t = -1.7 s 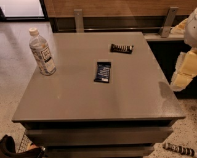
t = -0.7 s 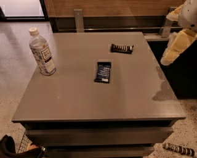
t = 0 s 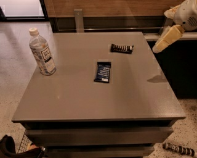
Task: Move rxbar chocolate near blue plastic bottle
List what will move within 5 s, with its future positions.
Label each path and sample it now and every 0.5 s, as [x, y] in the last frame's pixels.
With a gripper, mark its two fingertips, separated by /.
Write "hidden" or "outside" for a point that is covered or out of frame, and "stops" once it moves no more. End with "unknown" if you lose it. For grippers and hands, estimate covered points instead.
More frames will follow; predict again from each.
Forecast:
robot gripper: [155, 51]/[164, 13] [152, 50]/[165, 16] [150, 49]/[165, 17] [145, 47]/[158, 17] [137, 46]/[149, 18] [131, 47]/[142, 22] [124, 53]/[132, 31] [124, 54]/[132, 33] [124, 58]/[133, 39] [124, 55]/[130, 41] [124, 52]/[128, 43]

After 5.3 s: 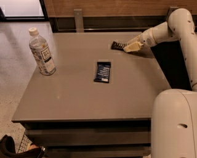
black chocolate rxbar: [122, 47] [122, 47] [123, 45] [120, 41] [117, 37] [105, 43] [92, 53] [82, 60] [75, 64] stops
robot gripper: [124, 50]/[127, 44] [124, 50]/[127, 44] [126, 47]/[128, 41] [123, 44]/[125, 37] [120, 40]/[123, 32] [108, 47]/[111, 38] [94, 57]/[98, 48] [85, 64]/[88, 54] [77, 67]/[80, 57] stops

